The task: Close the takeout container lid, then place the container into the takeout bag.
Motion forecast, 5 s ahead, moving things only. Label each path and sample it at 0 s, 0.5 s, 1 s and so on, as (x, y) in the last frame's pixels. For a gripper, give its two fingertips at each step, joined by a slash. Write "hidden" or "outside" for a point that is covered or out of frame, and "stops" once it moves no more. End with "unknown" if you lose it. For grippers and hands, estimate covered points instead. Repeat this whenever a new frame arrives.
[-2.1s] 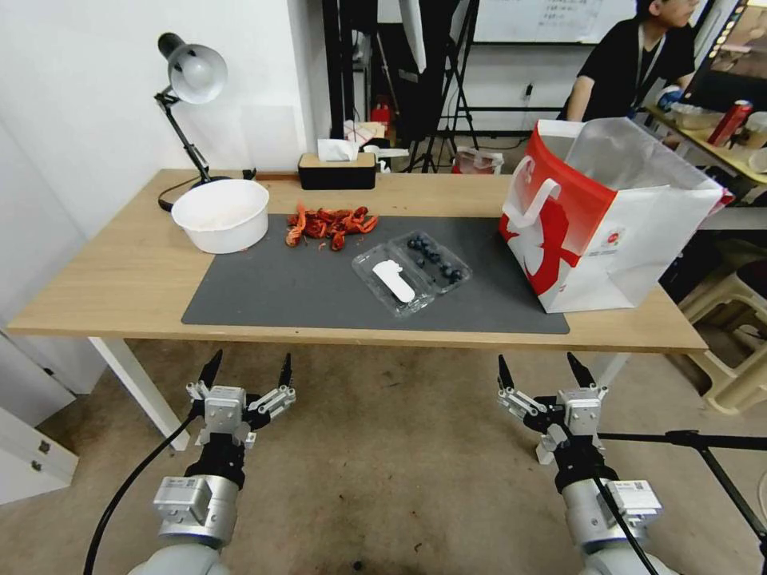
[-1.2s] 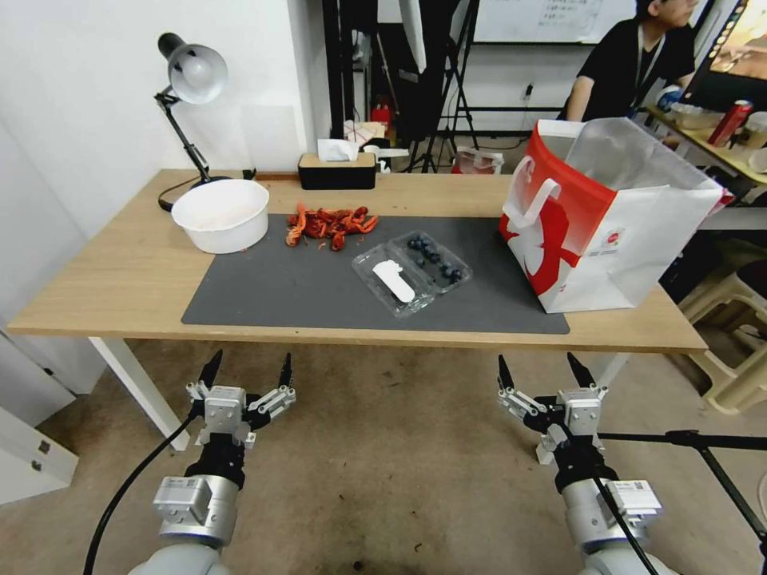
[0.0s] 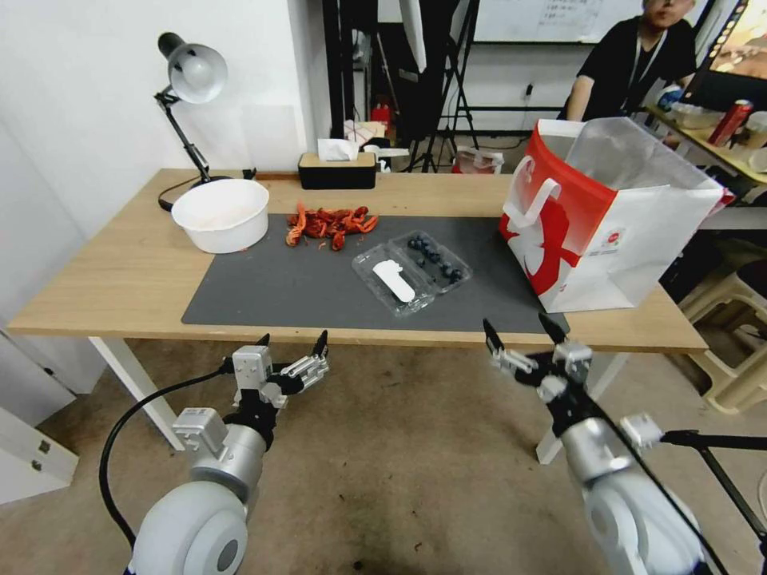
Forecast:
clear plastic blueberry container: (411, 273) (411, 273) (411, 273) (411, 273) (411, 273) (411, 273) (413, 274) (417, 276) (425, 271) (432, 269) (438, 266)
robot's right gripper: (539, 315)/(486, 322) (518, 269)/(471, 272) (514, 264)/(466, 265) (512, 254)/(464, 259) (508, 256)/(461, 261) (506, 261)/(460, 266) (510, 267)/(464, 270) (517, 269)/(469, 272) (521, 277)/(472, 279) (521, 282)/(472, 283) (523, 273)/(474, 272)

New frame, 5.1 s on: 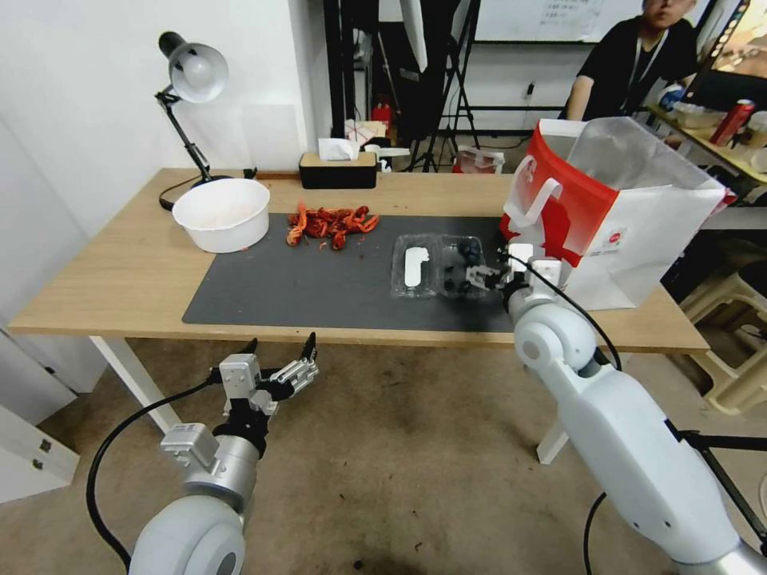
robot's left gripper: (259, 341)/(314, 335) (264, 337)/(319, 332) (271, 336)/(325, 332) (274, 338)/(327, 333) (309, 318)/(347, 299) (405, 312)/(427, 278) (433, 295)/(458, 259) (440, 304)/(466, 267) (436, 303)/(460, 266) (430, 302)/(453, 266) (427, 300)/(449, 263)
robot's right gripper: (522, 263)/(473, 261) (539, 244)/(488, 245) (560, 293)/(504, 300) (576, 335)/(518, 339) (565, 329)/(509, 334) (567, 339)/(509, 344) (562, 349)/(505, 354) (570, 348)/(512, 353) stops

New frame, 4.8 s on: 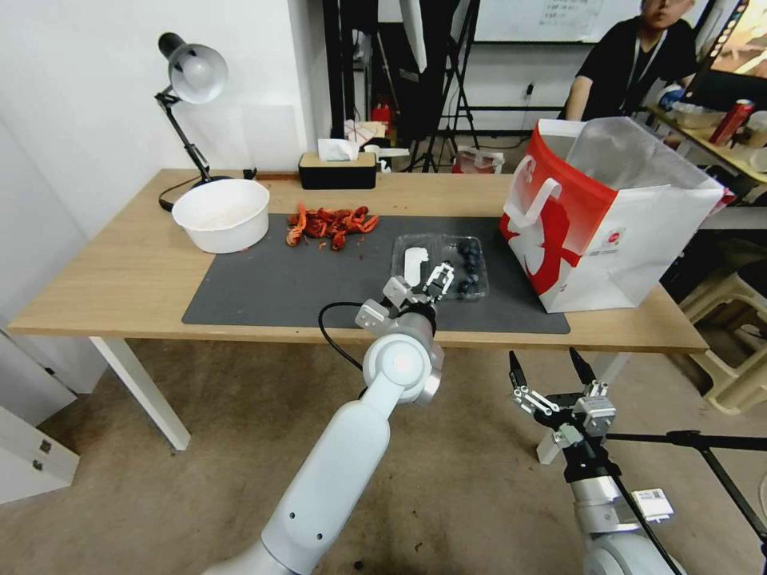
clear plastic blueberry container: (440, 266) (440, 266) (441, 263) (446, 259) (456, 258) (462, 258) stops
robot's left gripper: (427, 300)/(450, 263) (423, 297)/(444, 260) (422, 292)/(441, 254) (429, 278)/(446, 240) (433, 265)/(450, 228) (440, 258)/(458, 223) (444, 257)/(467, 230) (454, 252)/(480, 234) (468, 252)/(497, 236) (478, 259)/(512, 247) (475, 266)/(503, 258)

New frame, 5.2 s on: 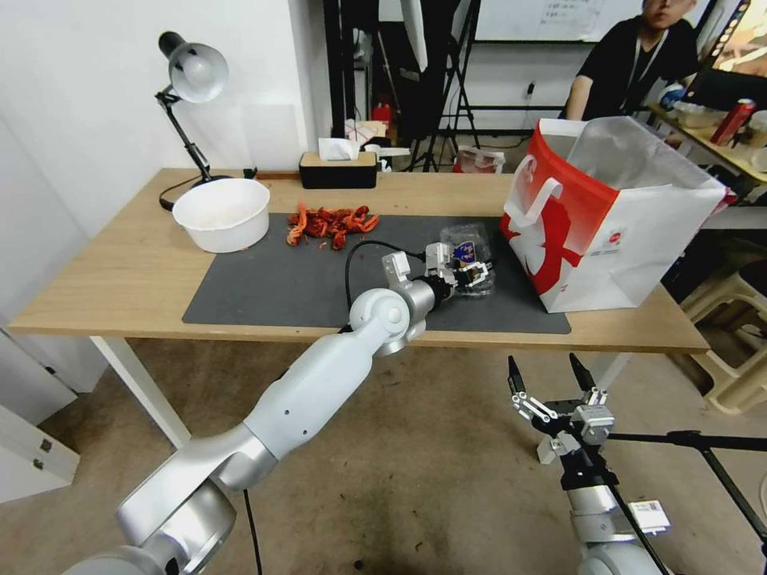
robot's left gripper: (478, 268)/(497, 263) (482, 272)/(482, 272) (476, 272)/(476, 272) (475, 273)/(475, 273) (473, 274)/(473, 274) (471, 274)/(471, 274) (470, 274)/(471, 274) (470, 273)/(470, 273) (472, 271)/(472, 271) (472, 268)/(472, 268) (458, 255)/(458, 255)
robot's right gripper: (570, 355)/(511, 359) (569, 347)/(511, 350) (578, 306)/(545, 289) (553, 277)/(534, 249) (528, 266)/(510, 233) (503, 266)/(483, 233) (492, 271)/(469, 241) (487, 272)/(465, 242) (485, 274)/(465, 248) (479, 272)/(472, 262) (474, 268)/(474, 268)

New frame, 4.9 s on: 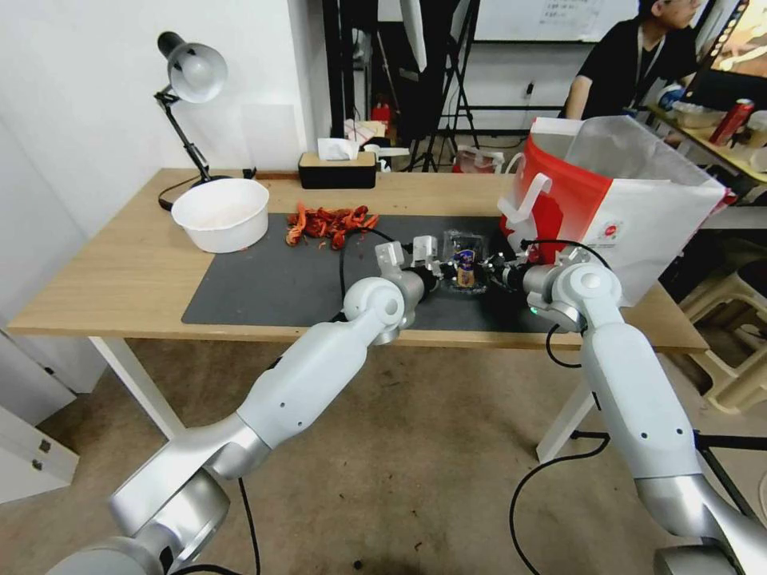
clear plastic blueberry container: (464, 262) (457, 262) (448, 258) (439, 230) (451, 155) (546, 75) hidden hidden hidden hidden hidden
robot's left gripper: (462, 259)/(462, 259) (426, 237)/(429, 236) (354, 260)/(380, 259) (290, 293)/(337, 293) (278, 312)/(326, 310) (265, 314)/(314, 311) (268, 315)/(317, 314) (270, 317)/(319, 315) (266, 317)/(315, 315) stops
robot's right gripper: (474, 268)/(474, 268) (469, 261)/(469, 261) (459, 249)/(459, 249) (449, 217)/(449, 217) (464, 148)/(464, 148) (576, 36)/(576, 35) (618, 69)/(618, 69) (628, 93)/(610, 88) (633, 106)/(583, 93) (577, 99)/(524, 90) (541, 204)/(489, 206)

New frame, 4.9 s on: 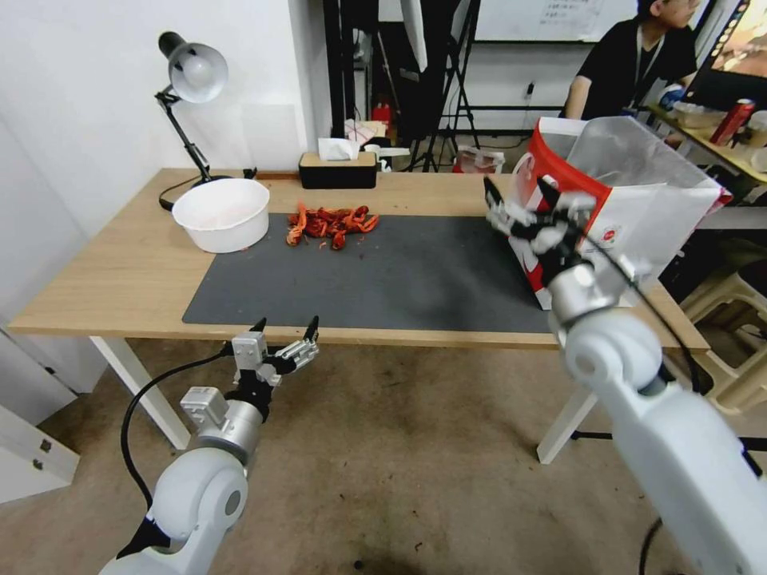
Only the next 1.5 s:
robot's left gripper: (268, 321)/(317, 318) (257, 323)/(307, 321) (242, 331)/(294, 330) (240, 340)/(292, 338)
robot's right gripper: (539, 180)/(488, 181) (556, 282)/(503, 283) (551, 342)/(496, 343) (558, 353)/(502, 351)

